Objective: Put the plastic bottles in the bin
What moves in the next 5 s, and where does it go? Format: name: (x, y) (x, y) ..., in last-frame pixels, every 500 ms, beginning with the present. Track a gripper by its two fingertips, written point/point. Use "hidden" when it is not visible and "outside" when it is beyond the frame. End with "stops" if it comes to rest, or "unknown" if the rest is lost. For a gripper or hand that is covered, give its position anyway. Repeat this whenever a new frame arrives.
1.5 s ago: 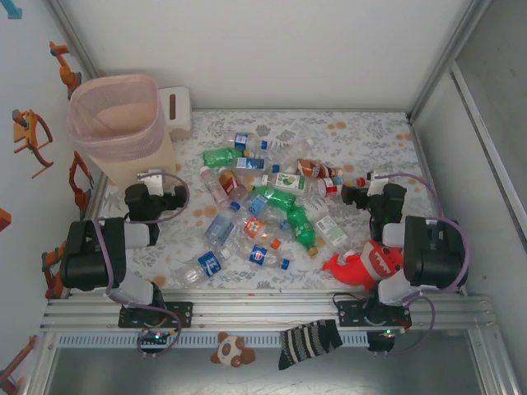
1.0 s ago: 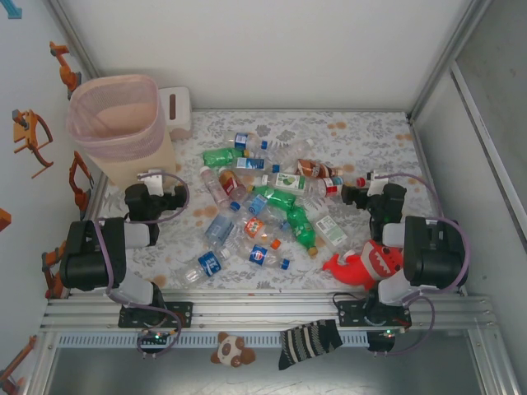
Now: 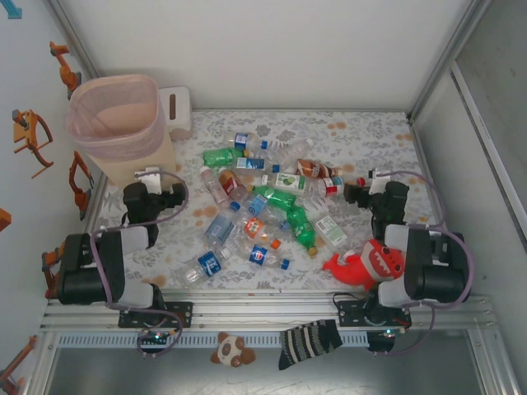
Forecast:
clear Pepsi bottle with blue label: (203, 267) (203, 267) (203, 267) (203, 267) (203, 267) (205, 266) (208, 265) (210, 265) (209, 258) (197, 219) (176, 160)
robot's left gripper: (154, 180)/(181, 182) (156, 163)/(185, 166) (190, 193)/(217, 203) (204, 231)/(231, 244) (191, 256)/(220, 264) (190, 265)/(220, 270) (198, 264)/(220, 267) (201, 262)/(222, 265) (202, 260)/(220, 262) (197, 222)/(215, 222) (175, 155)/(193, 154)

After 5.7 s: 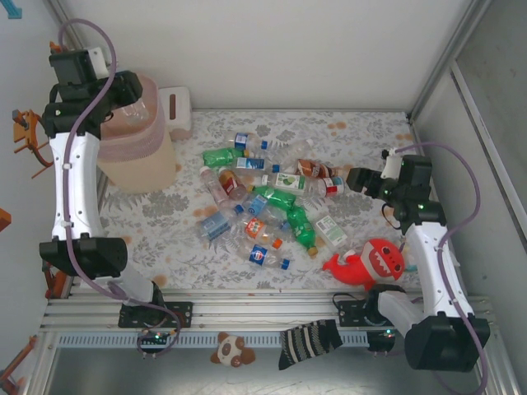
cream bin with pink liner: (124, 132) (124, 133) (124, 133) (125, 134) (133, 141) (141, 146) stops
robot's left gripper: (116, 87)/(135, 83) (123, 98)/(141, 95) (137, 125)/(154, 123) (150, 151)/(165, 149) (161, 170)/(175, 168) (155, 162)/(175, 160) (146, 146)/(167, 145) (151, 132)/(173, 133) (191, 155)/(211, 163) (209, 200)/(225, 212) (217, 206)/(231, 221)
robot's right gripper: (350, 173)/(372, 178) (350, 173)/(372, 178) (346, 174)/(368, 178) (341, 175)/(363, 179) (336, 175)/(358, 178) (332, 177)/(355, 179) (333, 174)/(357, 176) (336, 178)/(360, 180) (337, 179)/(362, 181) (337, 182)/(361, 184) (336, 185)/(360, 187)

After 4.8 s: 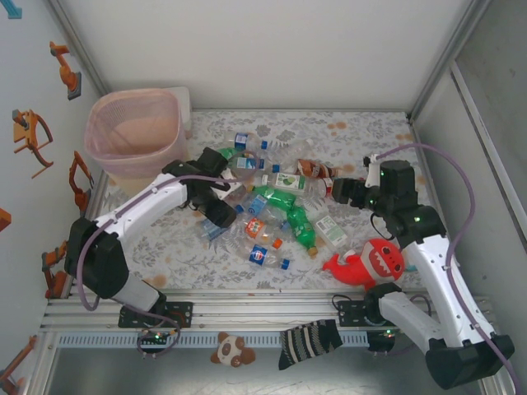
water bottle with pale blue label and blue cap: (217, 224) (217, 224) (217, 225) (217, 227) (219, 223) (220, 204) (211, 159) (182, 113) (148, 102) (145, 131) (149, 145)
robot's left gripper: (214, 206)/(228, 220) (216, 208)/(229, 224) (214, 216)/(227, 231) (215, 220)/(226, 232) (216, 218)/(225, 229) (213, 200)/(223, 210) (208, 159)/(220, 168) (171, 106)/(188, 114) (134, 105)/(150, 107) (136, 135)/(151, 135) (151, 164)/(164, 163)

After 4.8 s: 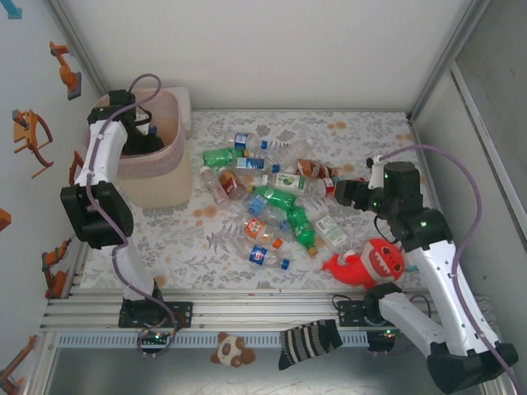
green bottle with yellow cap: (302, 229) (302, 229) (302, 229) (302, 229) (302, 229) (302, 229) (302, 229) (302, 230) (304, 225) (294, 201) (280, 184)
robot's left gripper: (146, 155)/(159, 155) (154, 174)/(167, 173) (156, 181)/(173, 180) (155, 173)/(174, 173) (153, 160)/(173, 159) (149, 151)/(169, 149) (150, 146)/(169, 144) (152, 141)/(172, 139) (157, 140)/(176, 138) (189, 127)/(207, 134) (228, 136)/(239, 152)
robot's right gripper: (339, 185)/(364, 187) (336, 183)/(361, 184) (336, 182)/(361, 184) (334, 186)/(358, 187) (329, 194)/(351, 195) (302, 222)/(321, 217) (295, 230)/(314, 226) (293, 236)/(311, 232) (296, 231)/(313, 228) (286, 209)/(301, 203) (269, 197)/(279, 185)

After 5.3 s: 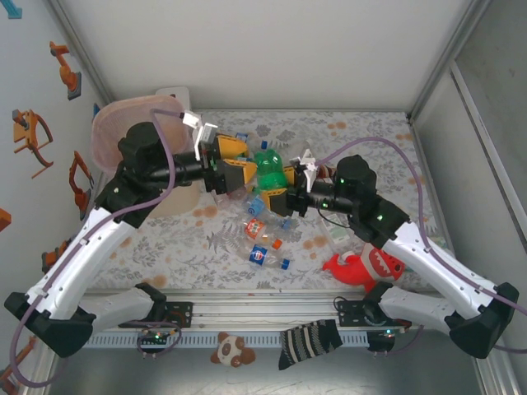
green bottle with yellow cap: (272, 174) (270, 166) (270, 165) (272, 165) (272, 166) (260, 161) (206, 137) (152, 112) (138, 131) (127, 146) hidden
robot's left gripper: (246, 147)/(254, 169) (265, 159)/(267, 184) (271, 163)/(272, 184) (278, 163)/(278, 183) (278, 164)/(278, 182) (272, 161)/(274, 178) (226, 125)/(238, 137) (141, 105)/(159, 108) (107, 119)/(124, 119) (122, 148)/(136, 147) (139, 173)/(152, 172)
robot's right gripper: (262, 194)/(270, 179) (261, 188)/(267, 170) (262, 188)/(267, 171) (264, 189)/(269, 172) (264, 188)/(270, 171) (266, 195)/(276, 172) (280, 196)/(293, 174) stops

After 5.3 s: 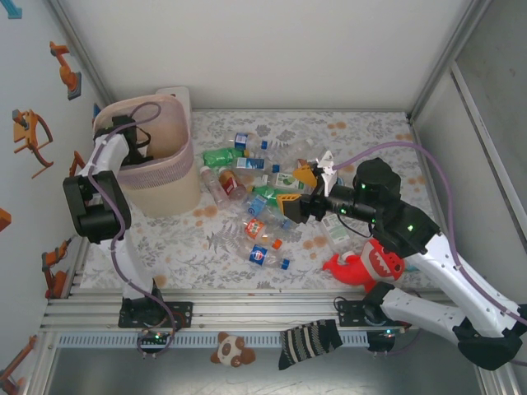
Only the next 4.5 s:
clear square bottle with white label: (337, 231) (337, 231) (337, 231) (337, 231) (337, 231) (335, 233) (326, 230) (323, 229) (321, 218) (319, 193)
robot's left gripper: (141, 180)/(156, 179) (139, 175)/(158, 174) (134, 163)/(154, 160) (131, 150)/(153, 147) (148, 139)/(166, 135) (157, 135)/(171, 131) (158, 137)/(172, 132) (159, 137)/(172, 132) (163, 137)/(176, 133) (185, 135)/(196, 134)
robot's right gripper: (278, 197)/(293, 176) (281, 195)/(298, 175) (297, 190)/(321, 178) (311, 204)/(333, 199) (324, 231)/(354, 230) (322, 238)/(349, 238) (314, 238)/(335, 236) (312, 241)/(334, 238) (314, 236)/(333, 233) (309, 206)/(328, 203)

